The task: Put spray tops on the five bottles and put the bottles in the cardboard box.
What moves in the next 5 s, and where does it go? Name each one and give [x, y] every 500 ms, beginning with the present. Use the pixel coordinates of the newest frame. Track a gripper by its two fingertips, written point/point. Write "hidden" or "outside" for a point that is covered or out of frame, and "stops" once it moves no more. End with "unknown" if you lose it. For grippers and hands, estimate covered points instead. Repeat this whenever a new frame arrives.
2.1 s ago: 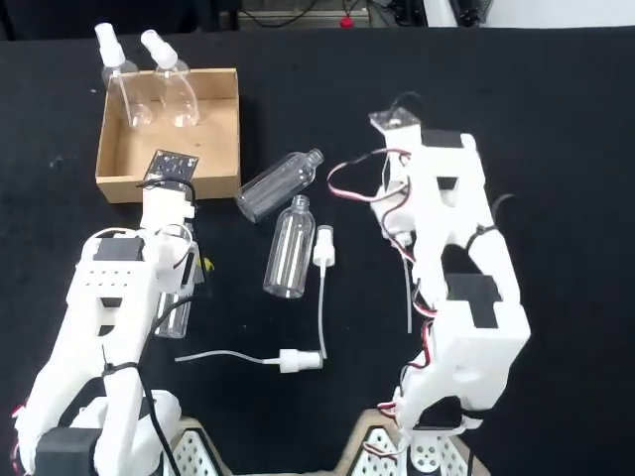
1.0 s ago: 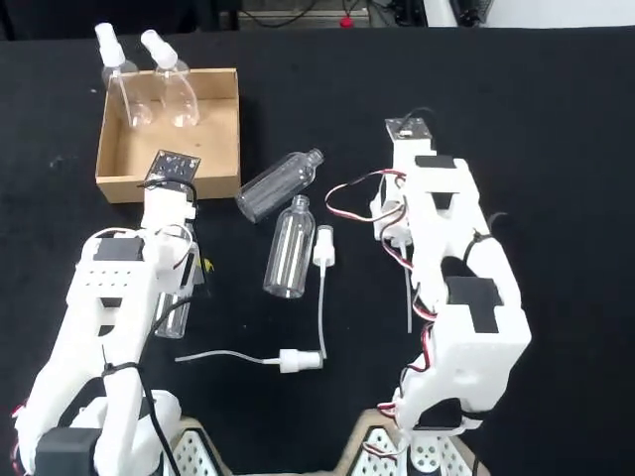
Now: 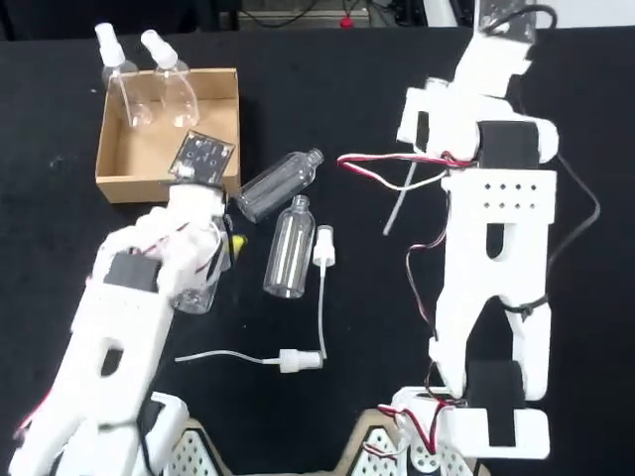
clear plastic bottle: [202, 272] [215, 278] [227, 284] [245, 294] [249, 296] stops
white spray top with tube: [420, 147] [402, 132] [384, 117] [347, 139] [319, 151] [308, 149] [315, 167] [307, 174] [293, 198] [286, 228] [272, 257]
left gripper: [193, 233]/[245, 239] [206, 240]/[259, 255] [219, 247]/[273, 271] [243, 253]/[292, 285] [249, 255]/[296, 288] stops
right gripper: [427, 84]/[447, 89] [401, 81]/[425, 86] [374, 77]/[403, 83] [334, 99]/[364, 102] [306, 112]/[339, 110] [298, 108]/[329, 109] [308, 128]/[342, 129] [300, 137]/[331, 138] [286, 167]/[320, 165] [277, 197]/[311, 192] [259, 232]/[295, 220]

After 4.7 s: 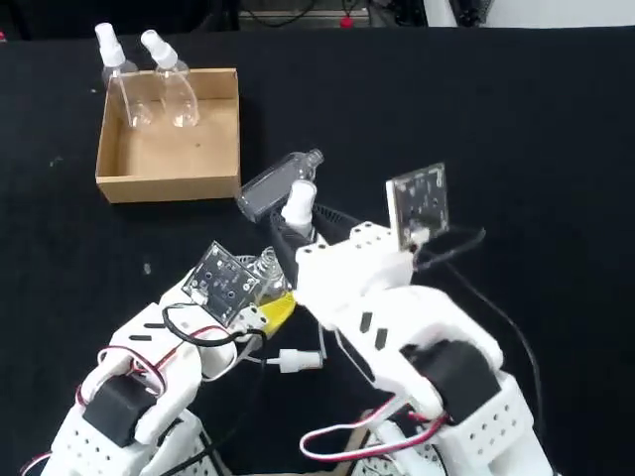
clear plastic bottle: [250, 297] [249, 297] [249, 297] [250, 297] [249, 296] [249, 296] [249, 296] [240, 289] [224, 277] [208, 266] [198, 210]
white spray top with tube: [283, 240] [265, 269] [264, 270] [264, 269] [263, 269] [262, 270] [262, 270] [251, 262] [233, 249] [214, 236] [201, 180]
left gripper: [252, 257]/[298, 290] [251, 257]/[297, 290] [249, 256]/[296, 289] [251, 256]/[297, 289] [249, 255]/[296, 288] [249, 255]/[296, 288] [249, 255]/[296, 288] [236, 248]/[285, 278] [214, 238]/[268, 261] [192, 227]/[250, 245] [180, 176]/[236, 189]
right gripper: [274, 209]/[308, 203] [249, 247]/[287, 231] [248, 247]/[286, 231] [256, 252]/[296, 225] [280, 242]/[306, 214] [301, 216]/[312, 201] [295, 201]/[307, 193] [309, 191]/[322, 186] [337, 184]/[352, 178] [364, 177]/[381, 171] [356, 197]/[370, 192]

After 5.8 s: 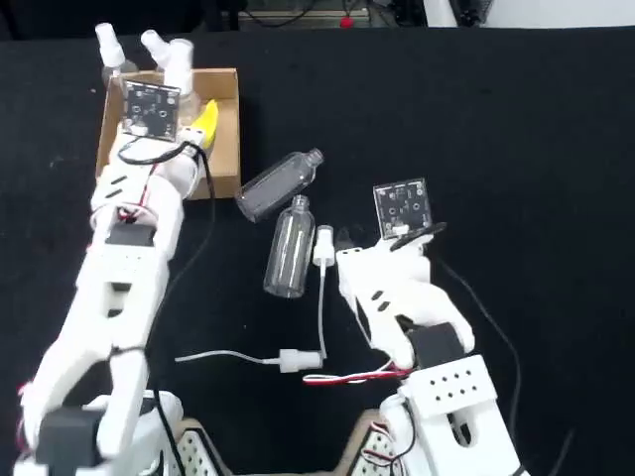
clear plastic bottle: [181, 121] [197, 108] [197, 108] [171, 115] [120, 115] [118, 111] [114, 112] [109, 112] [112, 118] [115, 124] [117, 125]
white spray top with tube: [180, 89] [196, 77] [196, 77] [169, 87] [111, 89] [108, 85] [102, 88] [95, 91] [98, 97] [102, 102] [103, 104]
left gripper: [161, 95]/[213, 99] [178, 82]/[225, 88] [178, 82]/[225, 88] [148, 88]/[199, 89] [94, 94]/[143, 85] [88, 89]/[138, 78] [82, 92]/[130, 79] [76, 94]/[123, 79] [80, 99]/[125, 85] [83, 104]/[128, 90] [84, 105]/[128, 91]

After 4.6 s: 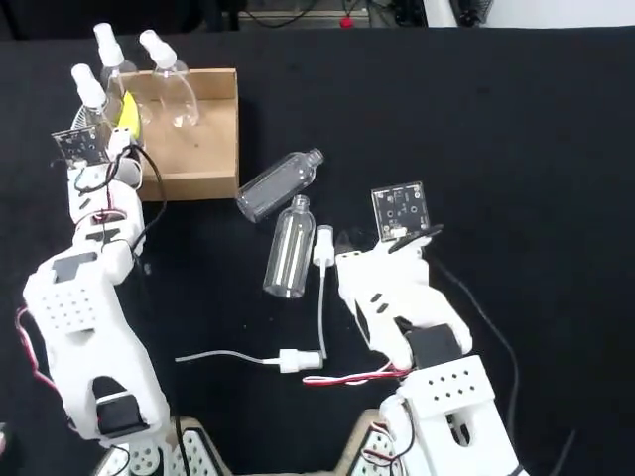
left gripper: [83, 105]/[128, 91] [84, 105]/[129, 91] [85, 104]/[130, 90] [87, 103]/[136, 90] [87, 103]/[136, 90] [87, 103]/[136, 90] [90, 102]/[148, 91] [84, 103]/[137, 92] [82, 106]/[136, 95] [77, 106]/[133, 95] [75, 117]/[132, 104]

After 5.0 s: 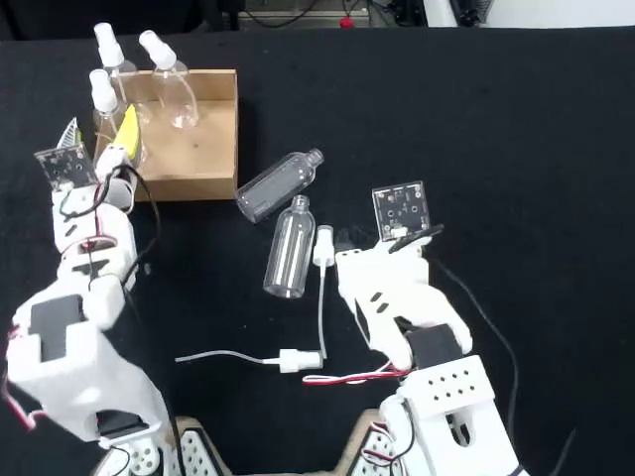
clear plastic bottle: [291, 249] [291, 249] [291, 249] [291, 249] [291, 249] [291, 249] [291, 249] [291, 249] [264, 259] [219, 277] [186, 277]
left gripper: [75, 117]/[132, 104] [76, 157]/[136, 147] [77, 198]/[140, 190] [111, 219]/[170, 214] [193, 210]/[242, 212] [259, 210]/[303, 215] [277, 218]/[327, 225] [274, 231]/[324, 242] [245, 249]/[292, 261] [200, 265]/[246, 277] [166, 273]/[216, 281]

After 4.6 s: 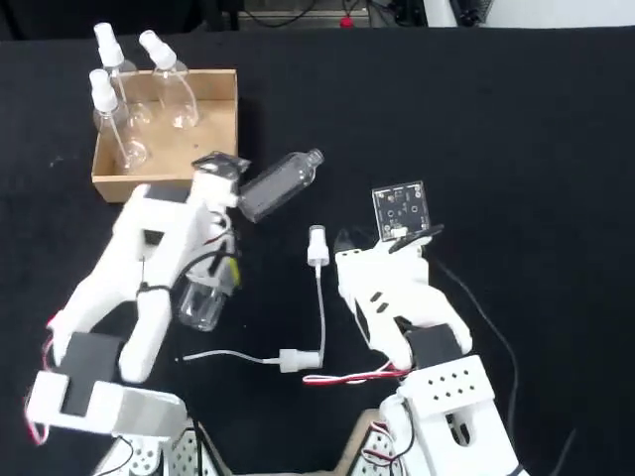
clear plastic bottle: [210, 281] [180, 276] [185, 276] [182, 274] [182, 278] [182, 278] [178, 276] [183, 280] stops
left gripper: [192, 268]/[237, 281] [160, 275]/[211, 281] [163, 247]/[209, 253] [155, 250]/[212, 255] [163, 260]/[219, 265] [164, 260]/[220, 266] [162, 258]/[213, 264] [166, 259]/[218, 264] stops
right gripper: [342, 229]/[352, 227] [342, 229]/[352, 227] [342, 229]/[352, 227] [342, 229]/[352, 227] [342, 229]/[352, 227] [342, 229]/[352, 227] [342, 229]/[352, 227] [330, 227]/[342, 224] [318, 229]/[335, 225] [309, 247]/[337, 241] [307, 253]/[336, 247]

